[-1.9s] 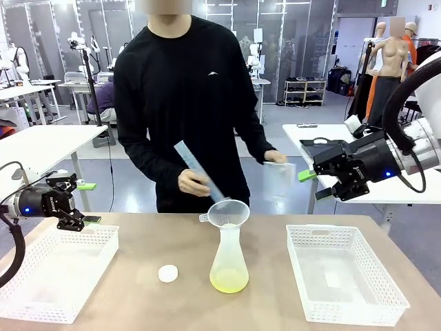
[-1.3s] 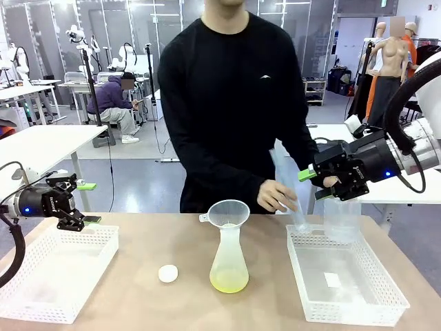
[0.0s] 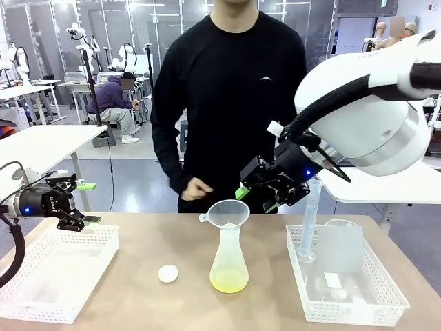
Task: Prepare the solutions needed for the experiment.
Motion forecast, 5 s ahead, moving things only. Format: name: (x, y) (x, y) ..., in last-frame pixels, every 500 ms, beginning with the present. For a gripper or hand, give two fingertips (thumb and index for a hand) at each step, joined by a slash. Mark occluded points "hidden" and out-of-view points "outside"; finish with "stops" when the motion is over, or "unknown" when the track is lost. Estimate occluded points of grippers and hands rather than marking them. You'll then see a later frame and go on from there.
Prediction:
clear plastic funnel: (228, 221) (228, 221) (228, 221) (228, 221) (228, 221) (228, 221) (228, 221) (228, 220) (227, 214) (225, 200) (227, 183)
robot's right gripper: (264, 209)/(238, 197) (262, 208)/(236, 195) (262, 208)/(236, 195) (262, 208)/(236, 195) (262, 219)/(236, 205) (255, 224)/(232, 212) (246, 220)/(237, 215) (242, 217)/(242, 217) (242, 215)/(241, 215) (240, 198)/(239, 198) (243, 179)/(243, 179)

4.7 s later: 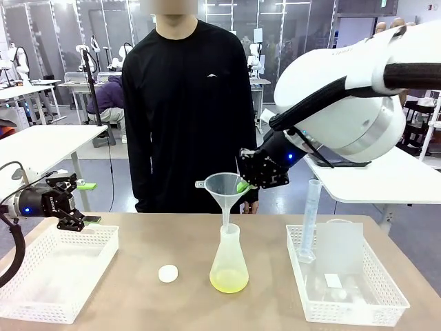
clear plastic funnel: (225, 193) (229, 177) (264, 179) (326, 186) (344, 207) (343, 245) (345, 257) (350, 263) stops
conical flask with yellow liquid: (229, 262) (229, 262) (229, 262) (229, 262) (229, 262) (225, 258) (208, 240) (207, 222) (210, 219) (216, 209) (223, 199)
white screw cap: (168, 273) (168, 273) (168, 273) (168, 273) (168, 273) (168, 273) (168, 273) (168, 273) (168, 273) (168, 273) (182, 256)
hand on the left: outside outside outside outside outside (155, 212)/(150, 216) (156, 212)/(152, 216) (155, 213)/(151, 216) (142, 208)/(135, 212) (151, 206)/(143, 212) (181, 229)/(173, 242)
hand on the right: (246, 211)/(252, 214) (246, 211)/(252, 214) (247, 211)/(252, 214) (244, 210)/(250, 215) (229, 210)/(240, 224) (218, 225)/(237, 244) (206, 202)/(208, 223) (205, 187)/(204, 208) (208, 182)/(205, 203) (216, 174)/(214, 191) (223, 166)/(223, 180)
robot's right gripper: (240, 190)/(240, 190) (245, 174)/(245, 174) (279, 176)/(279, 176) (352, 182)/(352, 182) (360, 199)/(360, 199) (359, 248)/(359, 248) (364, 256)/(353, 251) (368, 258)/(345, 248) stops

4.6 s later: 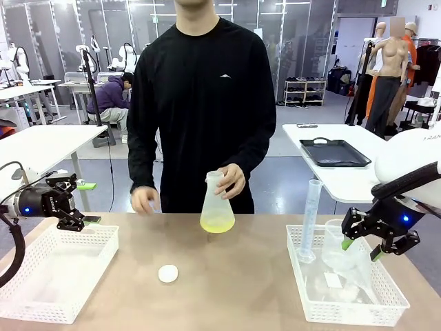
conical flask with yellow liquid: (217, 205) (224, 198) (218, 200) (210, 199) (217, 200) (214, 210) (209, 224) (201, 252) (201, 259) stops
white screw cap: (168, 273) (185, 252) (208, 182) (206, 168) (213, 170) (211, 180) (206, 191) (200, 220) (199, 228) stops
hand on the left: (157, 206)/(150, 213) (187, 234)/(178, 249) (206, 178)/(207, 190) (203, 165)/(200, 175) (210, 160)/(206, 173) (210, 171)/(205, 185) (209, 185)/(202, 199) (203, 211)/(194, 224) (187, 201)/(182, 208) (152, 212)/(147, 215) outside
hand on the right: (218, 171)/(216, 187) (225, 165)/(224, 178) (222, 166)/(215, 182) (214, 168)/(205, 181) (222, 168)/(214, 184) (223, 177)/(220, 189) (222, 187)/(225, 194) (256, 199)/(257, 204) (256, 207)/(256, 212) (245, 209)/(247, 213) (247, 199)/(249, 203)
robot's left gripper: (95, 189)/(100, 219) (95, 189)/(100, 219) (95, 189)/(100, 219) (95, 189)/(100, 219) (95, 189)/(100, 219) (95, 189)/(100, 219) (95, 189)/(100, 219) (95, 189)/(100, 219) (95, 189)/(100, 219) (95, 189)/(101, 219) (100, 182)/(107, 208)
robot's right gripper: (371, 259)/(344, 248) (371, 259)/(344, 248) (351, 232)/(329, 218) (307, 215)/(295, 194) (298, 204)/(297, 179) (292, 212)/(295, 185) stops

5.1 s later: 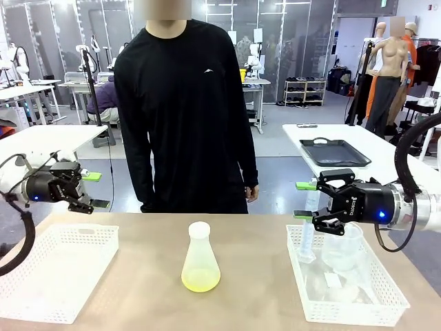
clear graduated cylinder: (310, 221) (310, 221) (310, 221) (309, 219) (308, 217) (303, 201) (291, 163) (292, 143) (303, 137) (313, 130) (317, 127)
clear plastic beaker: (341, 244) (341, 244) (341, 244) (339, 242) (337, 240) (330, 222) (314, 179) (312, 158) (321, 150) (329, 143) (332, 140)
clear plastic funnel: (351, 266) (351, 266) (351, 266) (348, 264) (345, 261) (337, 241) (323, 192) (322, 167) (330, 159) (338, 150) (341, 147)
white plastic basket: (342, 274) (342, 274) (342, 274) (340, 271) (337, 268) (329, 246) (314, 195) (313, 170) (322, 161) (331, 152) (334, 148)
hand on the left: outside outside (241, 197)/(237, 203) (279, 230)/(279, 240) (318, 262)/(322, 276) (334, 258)/(338, 275) (316, 200)/(316, 214) (316, 171)/(313, 184) (327, 161)/(322, 174) (339, 152)/(332, 164) (343, 148)/(337, 160)
hand on the right: (248, 197)/(249, 201) (257, 194)/(258, 198) (266, 191)/(266, 195) (285, 198)/(284, 205) (303, 204)/(303, 214) (310, 196)/(309, 207) (298, 164)/(297, 173) (299, 148)/(299, 155) (309, 142)/(309, 148) (318, 136)/(319, 141) (322, 134)/(323, 139)
robot's left gripper: (101, 180)/(110, 204) (119, 186)/(129, 194) (118, 187)/(128, 195) (141, 189)/(153, 189) (162, 200)/(179, 187) (159, 196)/(176, 184) (177, 198)/(193, 185) (183, 210)/(200, 195) (183, 208)/(200, 194) (179, 216)/(197, 201) (180, 226)/(200, 210)

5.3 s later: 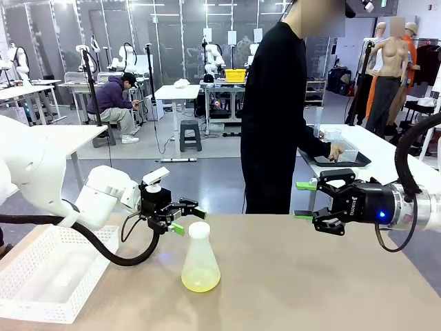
conical flask with yellow liquid: (201, 261) (201, 261) (201, 261) (201, 261) (201, 261) (201, 261) (201, 260) (201, 260) (202, 259) (199, 256) (193, 250)
white screw cap: (199, 230) (199, 230) (199, 230) (199, 230) (199, 230) (199, 230) (200, 230) (200, 230) (203, 228) (199, 224) (194, 218)
hand on the left: (344, 148)/(337, 161) (344, 148)/(337, 161) (344, 149)/(339, 161) (345, 150)/(340, 160) (346, 150)/(342, 159) (349, 150)/(344, 158) stops
robot's left gripper: (185, 233)/(206, 217) (186, 241)/(207, 225) (189, 247)/(212, 230) (194, 250)/(217, 233) (197, 251)/(220, 234) (199, 248)/(222, 231) (202, 249)/(225, 234) (201, 248)/(225, 233) (205, 246)/(222, 235) (209, 240)/(213, 237) (208, 239)/(212, 237)

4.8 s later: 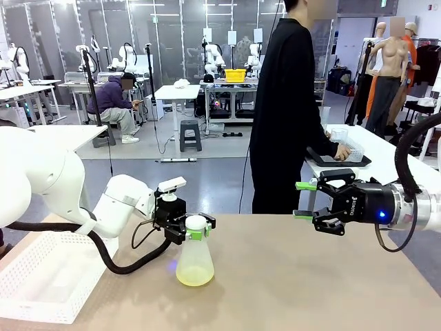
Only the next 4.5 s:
conical flask with yellow liquid: (195, 254) (191, 242) (166, 230) (137, 217) (107, 205) (53, 221) (50, 232) (51, 242) (53, 253) (55, 257)
white screw cap: (196, 222) (192, 211) (165, 198) (133, 185) (101, 171) (39, 186) (35, 199) (39, 210) (43, 222) (45, 226)
robot's left gripper: (208, 240)/(213, 237) (204, 232)/(210, 228) (194, 209)/(200, 205) (163, 190)/(170, 186) (113, 189)/(120, 185) (62, 199)/(69, 194) (58, 211)/(64, 206) (60, 222)/(65, 217) (64, 233)/(68, 228) (65, 237)/(70, 232)

